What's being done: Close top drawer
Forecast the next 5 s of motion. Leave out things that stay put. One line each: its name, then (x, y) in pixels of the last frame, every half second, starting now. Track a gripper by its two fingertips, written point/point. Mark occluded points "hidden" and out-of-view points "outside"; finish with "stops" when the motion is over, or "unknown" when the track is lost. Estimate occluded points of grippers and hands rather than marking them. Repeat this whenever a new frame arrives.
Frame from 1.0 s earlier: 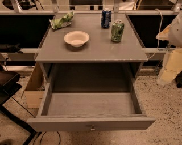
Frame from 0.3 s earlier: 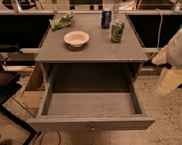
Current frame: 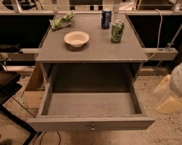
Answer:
gray wooden drawer: (92, 97) (92, 97) (92, 97) (92, 97) (92, 97) (92, 97) (92, 97) (92, 92) (92, 88) (92, 82) (92, 82)
robot gripper with tan fingers: (154, 92)/(156, 110) (159, 126)/(160, 130) (157, 130)/(157, 134) (151, 134)/(152, 137) (141, 144)/(142, 144) (132, 143)/(134, 144) (123, 138)/(124, 141) (116, 127)/(117, 130) (109, 117)/(110, 119) (106, 112)/(107, 114) (105, 111)/(106, 114)

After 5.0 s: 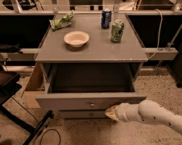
gray wooden drawer: (92, 82) (91, 80) (92, 76) (91, 75) (91, 74) (91, 72) (91, 71) (91, 71) (91, 69) stops
robot gripper with tan fingers: (105, 111)/(106, 114) (105, 108)/(105, 111) (107, 103)/(107, 105) (107, 102)/(107, 104) (108, 99)/(109, 101) (108, 97)/(109, 99) (109, 95)/(109, 97) (109, 94)/(107, 101) (111, 90)/(107, 109) (110, 91)/(107, 104) (108, 91)/(106, 99)

